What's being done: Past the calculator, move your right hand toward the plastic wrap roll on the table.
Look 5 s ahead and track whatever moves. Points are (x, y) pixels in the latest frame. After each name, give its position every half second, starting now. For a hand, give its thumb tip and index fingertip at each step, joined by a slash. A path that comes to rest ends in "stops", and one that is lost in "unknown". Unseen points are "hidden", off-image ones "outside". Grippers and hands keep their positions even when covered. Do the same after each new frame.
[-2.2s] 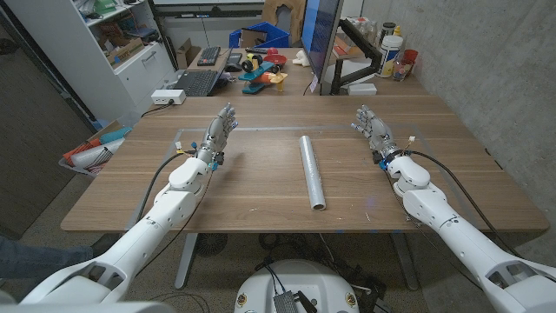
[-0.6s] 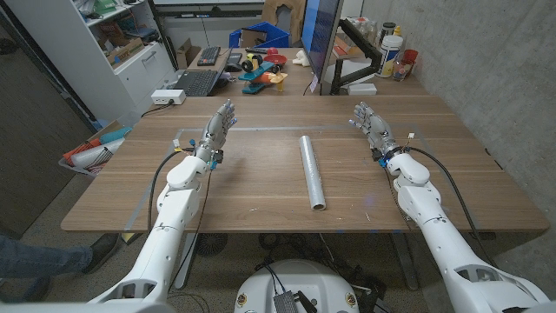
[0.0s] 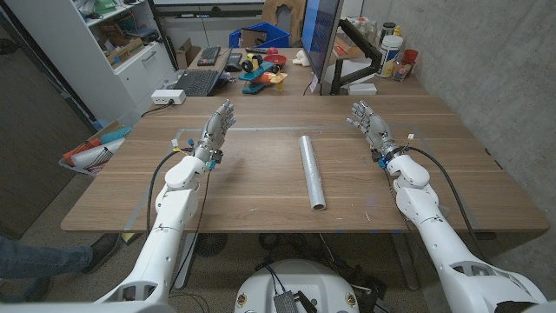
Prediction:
right robot hand: (362, 110)/(361, 101) (362, 110)/(361, 100) (363, 107)/(362, 97) (362, 105)/(361, 96) (359, 103)/(357, 94) (356, 101)/(353, 91) (352, 99)/(347, 90) (349, 98)/(341, 89) (345, 97)/(334, 89) (338, 96)/(328, 89) (331, 97)/(321, 90)

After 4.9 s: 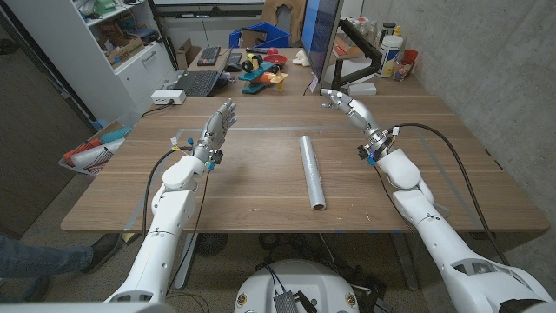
right robot hand: (333, 96)/(322, 90) (326, 99)/(316, 91) (319, 104)/(310, 96) (314, 109)/(305, 99) (309, 114)/(301, 102) (304, 119)/(296, 106) (298, 126)/(291, 112) (294, 131)/(287, 117) (291, 136)/(284, 121) (288, 140)/(282, 126) (287, 146)/(281, 131)

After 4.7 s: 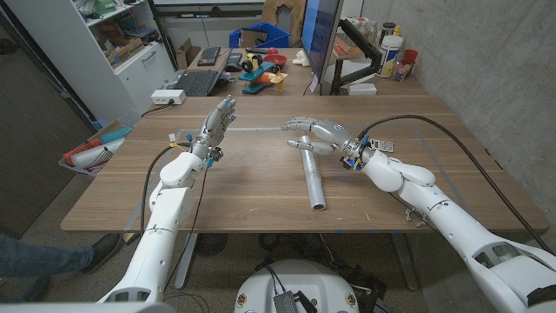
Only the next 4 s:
right robot hand: (288, 143)/(281, 128) (287, 148)/(281, 133) (287, 152)/(281, 137) (287, 156)/(281, 142) (287, 160)/(281, 146) (286, 162)/(281, 148) (285, 163)/(280, 150) stops

